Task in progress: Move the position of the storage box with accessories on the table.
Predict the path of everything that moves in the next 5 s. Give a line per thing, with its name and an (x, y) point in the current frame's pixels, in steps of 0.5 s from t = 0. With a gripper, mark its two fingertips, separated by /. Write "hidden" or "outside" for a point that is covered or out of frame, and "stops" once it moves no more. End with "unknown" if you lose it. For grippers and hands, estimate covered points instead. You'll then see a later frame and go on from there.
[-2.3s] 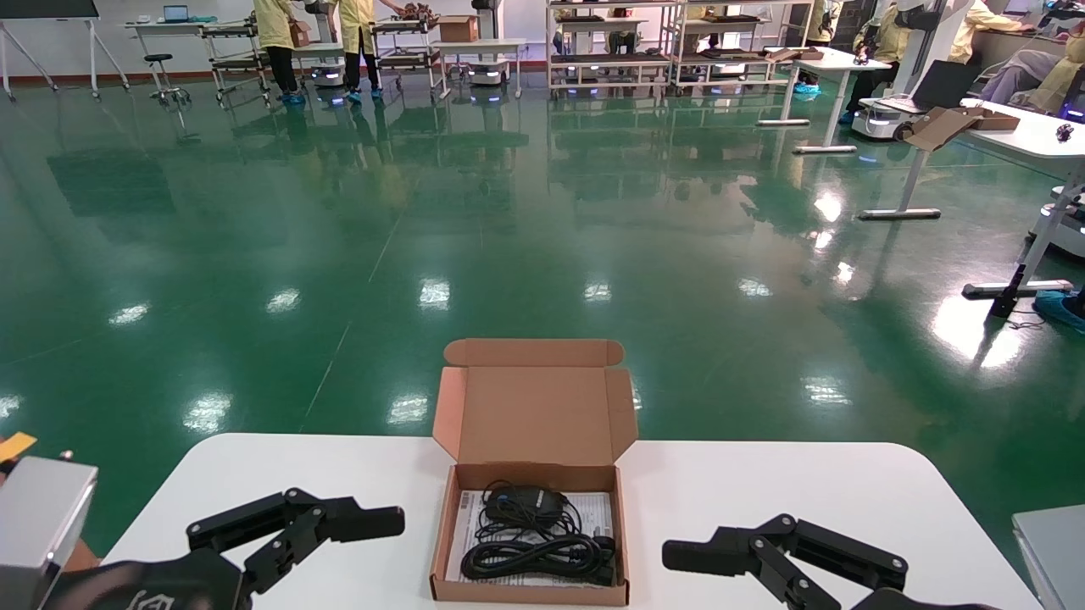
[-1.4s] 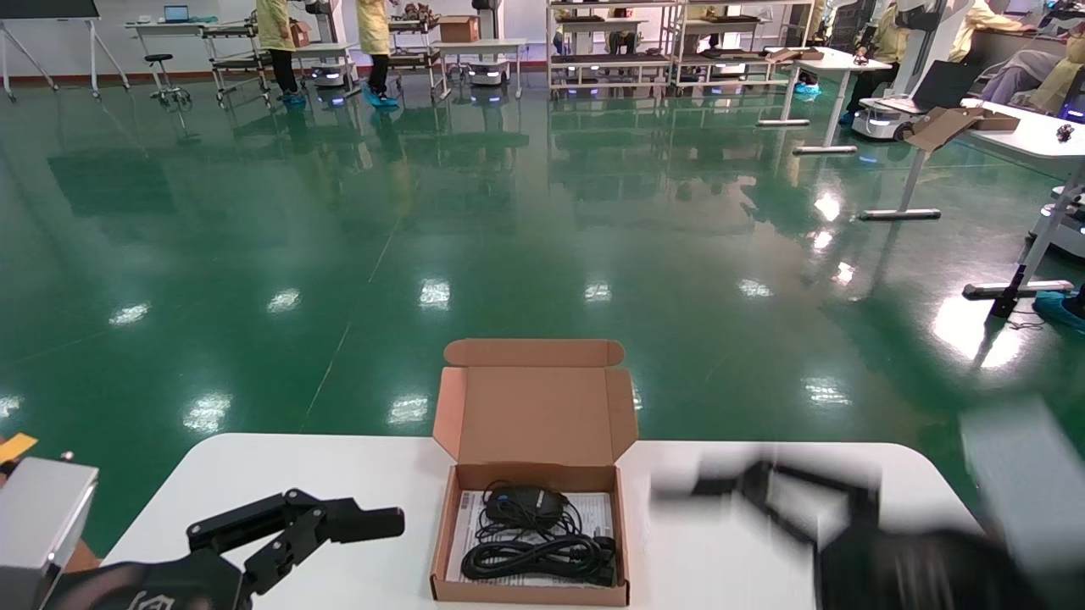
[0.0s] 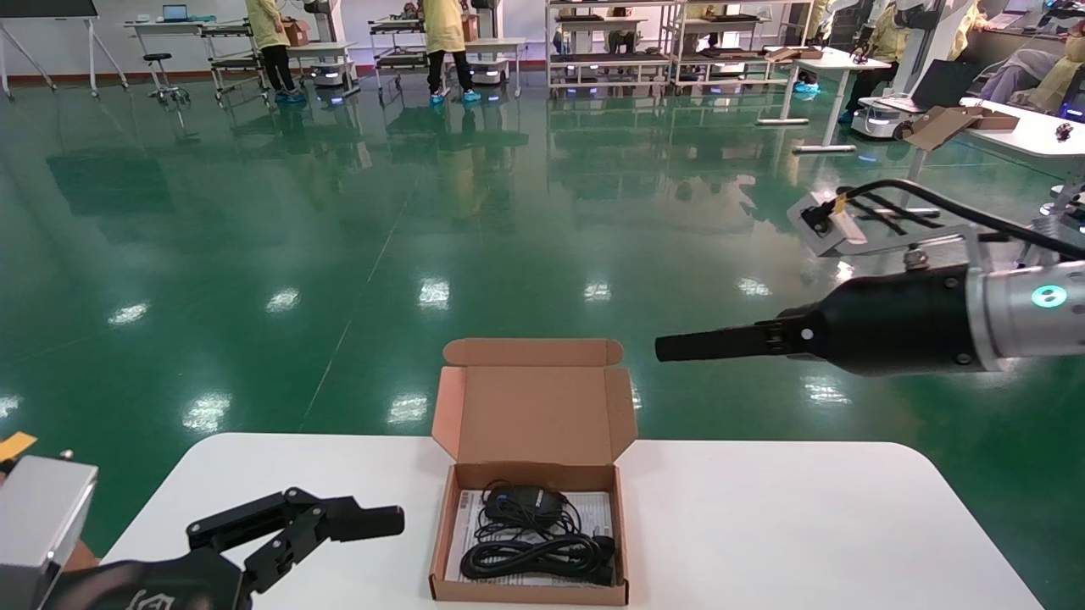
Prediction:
open cardboard box with accessories: (532, 485) (532, 485) (532, 485) (532, 485) (532, 485) (532, 485) (532, 485) (533, 484) (536, 483) (536, 485) (575, 414)
robot's right gripper: (661, 371)/(706, 363) (643, 412)/(693, 420) (632, 464)/(683, 473) (622, 523)/(676, 526) (614, 539)/(669, 538) (602, 546)/(658, 542) (598, 552)/(654, 547) (603, 559)/(653, 555) (618, 559)/(649, 557) (639, 549)/(649, 549) (654, 514)/(658, 514)

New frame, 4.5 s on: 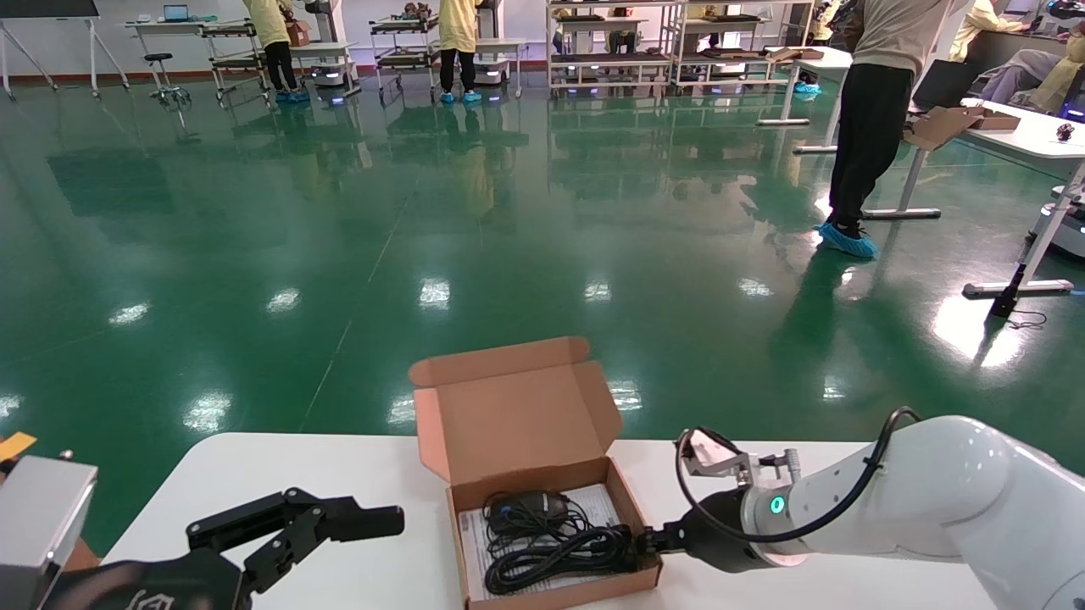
open cardboard box with accessories: (536, 485) (575, 414) (614, 344) (676, 276) (800, 244) (858, 326) (866, 395) (873, 429) (873, 437) (873, 446) (873, 454)
robot's right gripper: (639, 549)/(649, 549) (654, 514)/(658, 514) (687, 420)/(691, 420) (796, 349)/(799, 348) (919, 325)/(923, 325) (993, 393)/(998, 393) (999, 463)/(1004, 464) (1005, 504)/(1010, 504) (1012, 530)/(1017, 531) (999, 537)/(1004, 538) (998, 532)/(1004, 532)

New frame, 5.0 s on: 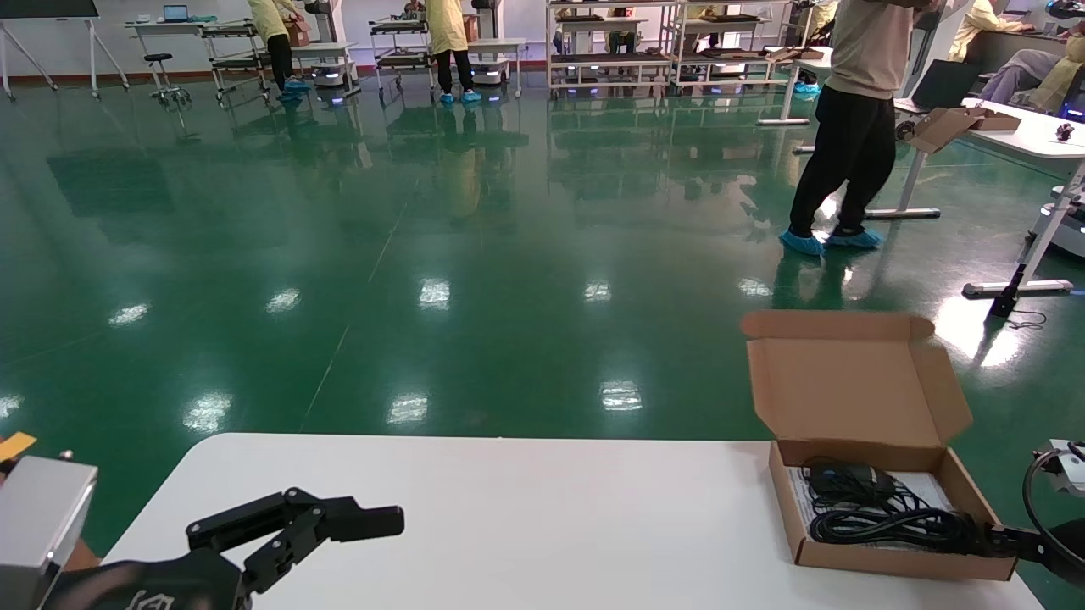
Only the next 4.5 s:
robot's right gripper: (998, 532)/(1004, 532) (997, 517)/(1018, 519) (955, 471)/(1006, 479) (939, 456)/(1009, 469) (884, 462)/(949, 472) (782, 463)/(831, 460) (714, 482)/(752, 454) (680, 591)/(700, 498) outside outside

